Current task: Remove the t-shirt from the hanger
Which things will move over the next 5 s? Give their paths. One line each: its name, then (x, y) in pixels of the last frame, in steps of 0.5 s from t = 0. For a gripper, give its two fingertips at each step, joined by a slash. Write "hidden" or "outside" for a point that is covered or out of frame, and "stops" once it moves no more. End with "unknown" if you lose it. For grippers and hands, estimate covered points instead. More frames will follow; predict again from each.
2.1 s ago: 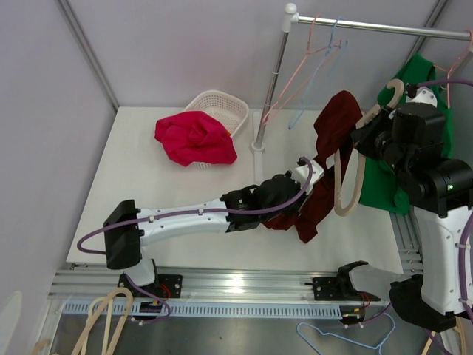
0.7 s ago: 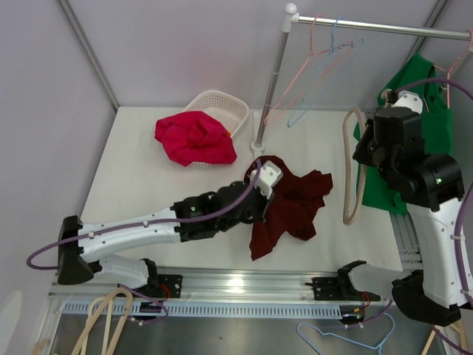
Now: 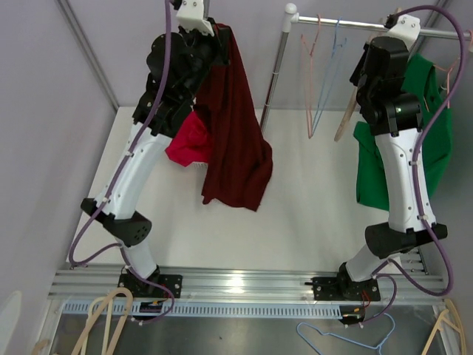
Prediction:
dark red t-shirt: (231, 129) (203, 85) (202, 131) (207, 140) (207, 142) (206, 141) stops
beige plastic hanger: (358, 81) (353, 65) (342, 61) (338, 69) (333, 71) (335, 70) (336, 71) stops
robot's left gripper: (228, 29)/(228, 29) outside (186, 53)/(186, 53) (200, 108)/(200, 108) (207, 124)/(207, 124) (200, 126)/(215, 123) (189, 98)/(210, 93) (197, 94)/(223, 94) (233, 100)/(261, 108) (234, 91)/(262, 102) (234, 85)/(261, 94)
robot's right gripper: (369, 66)/(369, 66) (362, 50)/(362, 50) (349, 47)/(349, 47) (340, 60)/(341, 61) (334, 62)/(334, 62) (335, 55)/(340, 55) (340, 54)/(352, 56) (380, 51)/(416, 64) (424, 75)/(456, 93) (425, 80)/(450, 95) (426, 76)/(452, 89)

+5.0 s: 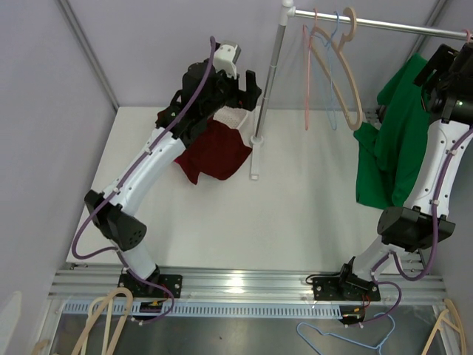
green t-shirt: (398, 139) (398, 139) (398, 139) (398, 139) (398, 138) (398, 138) (396, 137) (394, 135) (383, 133) (375, 146) (361, 160)
pink wire hanger: (440, 80) (440, 80) (440, 80) (441, 79) (442, 78) (443, 77) (447, 76) (446, 73) (411, 77) (400, 97) (396, 118)
robot's left gripper: (234, 83)/(261, 91) (241, 71)/(268, 79) (256, 72)/(283, 82) (259, 74)/(286, 85) (260, 75)/(286, 88) (263, 79)/(289, 92) (264, 79)/(290, 93) (263, 80)/(290, 94) (259, 86)/(286, 100) (255, 97)/(283, 114) (262, 132)/(288, 156)
robot's right gripper: (426, 76)/(452, 89) (426, 83)/(448, 90) (430, 81)/(451, 86) (435, 72)/(449, 76) (439, 66)/(447, 68) (439, 66)/(444, 68) (444, 67)/(444, 67) (444, 56)/(444, 56) (415, 60)/(415, 60) (405, 82)/(405, 82) (401, 97)/(401, 97)

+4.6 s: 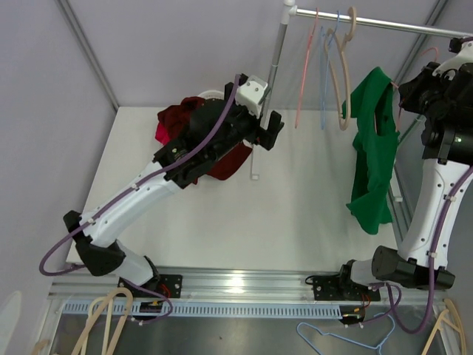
beige plastic hanger: (341, 70) (338, 70) (336, 69) (336, 69) (335, 68) (334, 68) (333, 67) (333, 67) (333, 67) (329, 65) (338, 69)
green t-shirt: (372, 149) (357, 164) (356, 176) (356, 172) (355, 172) (348, 184) (342, 183) (323, 204) (309, 177) (218, 131) (201, 115)
pink wire hanger: (397, 102) (396, 124) (406, 127) (403, 128) (399, 130) (393, 135) (392, 135) (397, 151) (384, 105) (371, 71) (375, 68)
robot's left gripper: (255, 104)/(283, 123) (279, 147)/(303, 176) (311, 207)/(322, 243) (340, 194)/(353, 229) (345, 219)/(345, 219) (326, 247)/(326, 247) (337, 223)/(337, 223) (325, 211)/(325, 211) (290, 126)/(290, 126) (216, 29)/(216, 29) (190, 6)/(190, 6)
robot's right gripper: (403, 87)/(403, 87) (407, 104)/(407, 104) (415, 109)/(415, 109) (411, 109)/(411, 109) (410, 107)/(410, 107) (406, 107)/(406, 107) (399, 103)/(399, 103) (408, 103)/(408, 103) (392, 69)/(392, 69) (383, 40)/(383, 40) (377, 34)/(377, 34)

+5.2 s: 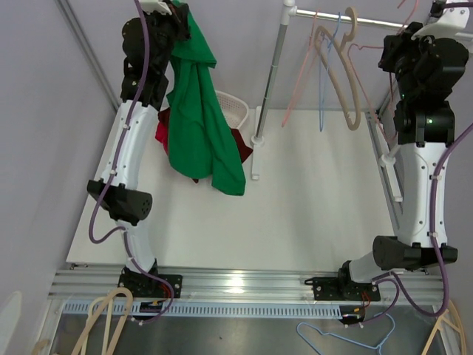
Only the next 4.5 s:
beige plastic hanger: (341, 70) (340, 70) (340, 70) (339, 70) (339, 71) (338, 70) (335, 69) (333, 68) (331, 66) (330, 65)
green t-shirt: (201, 112) (200, 114) (201, 129) (204, 142) (204, 143) (204, 141) stops
pink wire hanger: (380, 71) (374, 66) (366, 64) (359, 67) (358, 77) (354, 78) (351, 74) (352, 72) (353, 72) (353, 68)
robot's left gripper: (186, 5)/(186, 5) (182, 7)/(182, 7) (185, 30)/(185, 30) (204, 102)/(204, 102) (198, 105)/(218, 98) (172, 49)/(198, 43) (160, 91)/(187, 91) (168, 168)/(192, 171) (164, 189)/(187, 193) (164, 193)/(187, 197)
robot's right gripper: (388, 37)/(388, 37) (394, 30)/(394, 30) (368, 37)/(368, 37) (363, 38)/(363, 38) (359, 45)/(361, 45) (360, 37)/(393, 41) (391, 72)/(428, 81) (321, 135)/(342, 135) (309, 179)/(329, 179) (310, 187)/(331, 186)

